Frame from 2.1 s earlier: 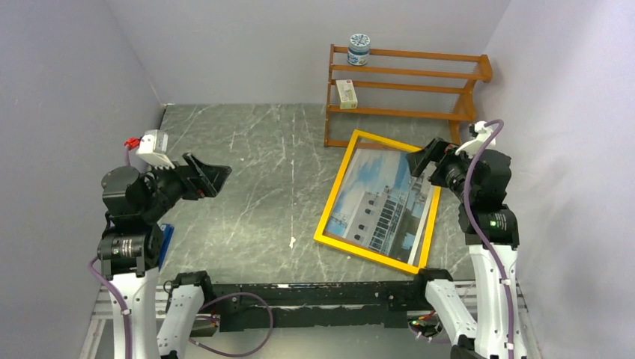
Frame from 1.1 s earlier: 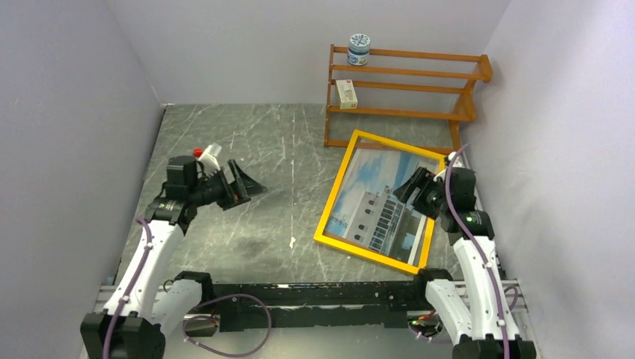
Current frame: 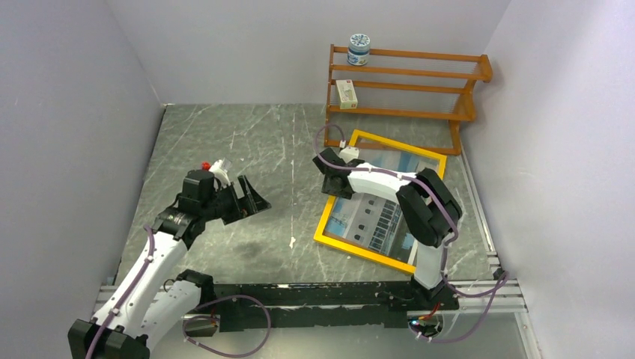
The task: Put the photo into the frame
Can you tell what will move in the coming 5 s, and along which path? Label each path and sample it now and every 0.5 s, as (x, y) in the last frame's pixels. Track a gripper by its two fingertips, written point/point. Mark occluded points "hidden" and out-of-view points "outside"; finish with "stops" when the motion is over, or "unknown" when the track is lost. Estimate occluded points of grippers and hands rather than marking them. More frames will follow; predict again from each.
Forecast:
yellow wooden picture frame: (383, 199) (383, 197) (385, 197) (390, 193) (400, 184) (409, 176) (380, 153) (337, 141) (280, 145) (257, 160) (276, 164)
robot's left gripper: (250, 213)/(269, 205) (250, 216)/(270, 209) (261, 211)/(278, 206) (268, 206)/(281, 201) (267, 206)/(282, 200) (246, 189)/(266, 183) (251, 194)/(271, 186) (249, 192)/(269, 182) (236, 189)/(258, 175) (224, 207)/(241, 187) (226, 209)/(244, 190)
robot's right gripper: (331, 190)/(343, 193) (333, 187)/(338, 189) (337, 180)/(343, 183) (355, 176)/(361, 179) (384, 169)/(390, 173) (371, 156)/(377, 159) (360, 141)/(365, 144) (322, 125)/(325, 128) (265, 117)/(266, 121) (255, 129)/(255, 134) (295, 133)/(293, 138)

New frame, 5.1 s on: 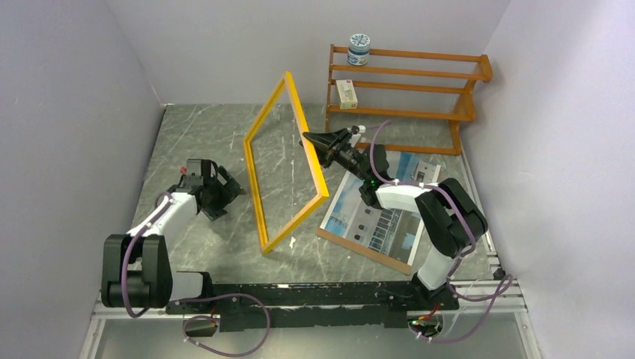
yellow wooden picture frame: (281, 166) (283, 177) (287, 181) (274, 186) (253, 192) stops
robot's left gripper: (226, 211)/(244, 193) (229, 211)/(248, 194) (219, 205)/(239, 188) (207, 187)/(230, 172) (206, 194)/(230, 179) (208, 202)/(232, 189) (236, 200)/(256, 190) (293, 222)/(316, 220) (323, 247)/(347, 246) (328, 248)/(352, 241) (334, 250)/(351, 244)
robot's right gripper: (301, 137)/(300, 142) (308, 150)/(307, 161) (318, 159)/(322, 166) (296, 187)/(300, 190) (280, 194)/(287, 197) (294, 193)/(311, 198) (338, 187)/(356, 192) (373, 218)/(392, 229) (370, 216)/(385, 229) (364, 212)/(377, 225) (351, 210)/(361, 224)

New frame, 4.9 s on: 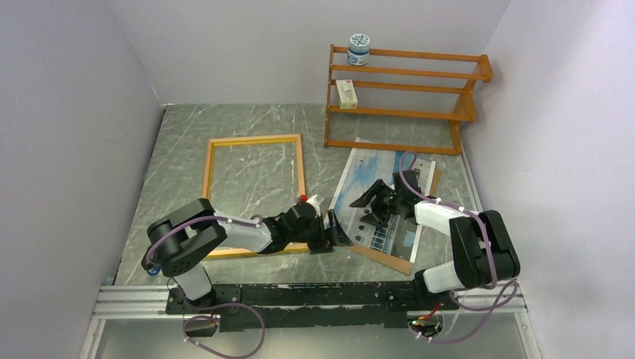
clear plastic sheet: (380, 203) (378, 203) (377, 203) (371, 198) (341, 191) (318, 193) (310, 196) (309, 196) (307, 196) (303, 190) (295, 180)
robot's left gripper: (334, 249)/(352, 243) (341, 250)/(351, 244) (344, 241)/(345, 241) (337, 237)/(337, 237) (297, 217)/(297, 217) (268, 230)/(268, 230) (257, 243)/(271, 233) (253, 240)/(272, 226) (261, 233)/(276, 220) (275, 224)/(275, 224) (271, 186)/(271, 186)
robot's right gripper: (352, 210)/(362, 224) (347, 211)/(356, 223) (348, 210)/(356, 222) (362, 211)/(376, 224) (361, 199)/(380, 212) (356, 210)/(374, 222) (348, 211)/(362, 221) (344, 210)/(358, 220) (344, 211)/(357, 220) (344, 211)/(356, 220) (344, 200)/(355, 213)

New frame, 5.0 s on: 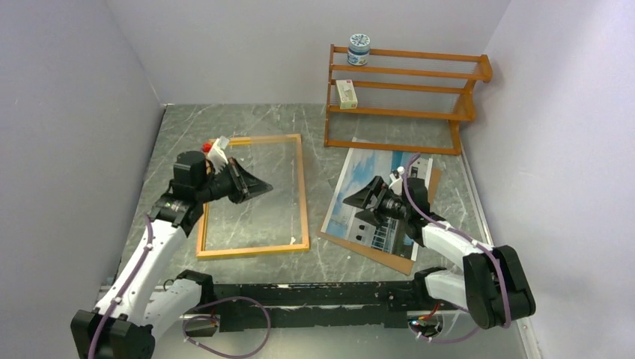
yellow wooden picture frame: (253, 195) (253, 195) (253, 195) (253, 195) (253, 195) (268, 195) stops
clear plastic sheet: (296, 181) (291, 171) (297, 169) (295, 171) (281, 174) (268, 176) (260, 177) (256, 179) (267, 191) stops
robot's left gripper: (271, 187)/(271, 187) (269, 178)/(269, 178) (265, 184)/(266, 183) (217, 193)/(242, 178) (192, 214)/(212, 194) (215, 214)/(225, 200) (203, 214)/(216, 197) (193, 211)/(209, 191) (206, 215)/(222, 194) stops
robot's right gripper: (344, 200)/(355, 214) (339, 182)/(341, 197) (343, 178)/(342, 180) (339, 185)/(340, 185) (324, 179)/(324, 179) (305, 173)/(305, 173) (291, 171)/(291, 171) (284, 170)/(284, 170) (298, 192)/(298, 192) stops

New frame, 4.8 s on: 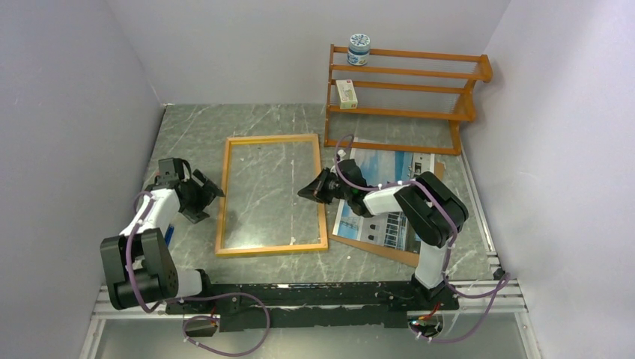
robot's left gripper: (208, 215)/(223, 196) (209, 215)/(224, 196) (211, 219)/(226, 200) (214, 218)/(227, 200) (213, 217)/(228, 197) (213, 217)/(228, 198) (211, 218)/(225, 200) (203, 213)/(218, 192) (198, 216)/(214, 194) (186, 208)/(204, 185) (188, 211)/(207, 189)
robot's right gripper: (298, 193)/(299, 193) (292, 191)/(292, 191) (291, 190)/(291, 190) (288, 187)/(288, 187) (287, 184)/(287, 184) (288, 183)/(288, 183) (289, 186)/(289, 186) (287, 187)/(290, 188) (284, 186)/(293, 190) (288, 188)/(304, 192) (292, 187)/(308, 190)

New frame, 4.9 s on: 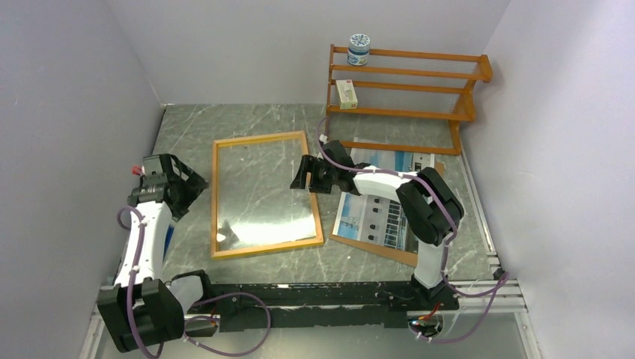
robot's left gripper: (187, 209)/(205, 187) (199, 226)/(216, 204) (201, 226)/(218, 205) (199, 216)/(217, 195) (248, 202)/(268, 191) (315, 208)/(336, 202) (331, 221)/(351, 216) (335, 226)/(356, 222) (332, 226)/(354, 223) (339, 231)/(357, 227) (340, 232)/(355, 225)
robot's right gripper: (291, 187)/(307, 190) (298, 190)/(312, 192) (306, 189)/(322, 190) (323, 191)/(340, 192) (380, 203)/(402, 211) (385, 221)/(405, 231) (386, 218)/(405, 230) (384, 214)/(402, 225) stops

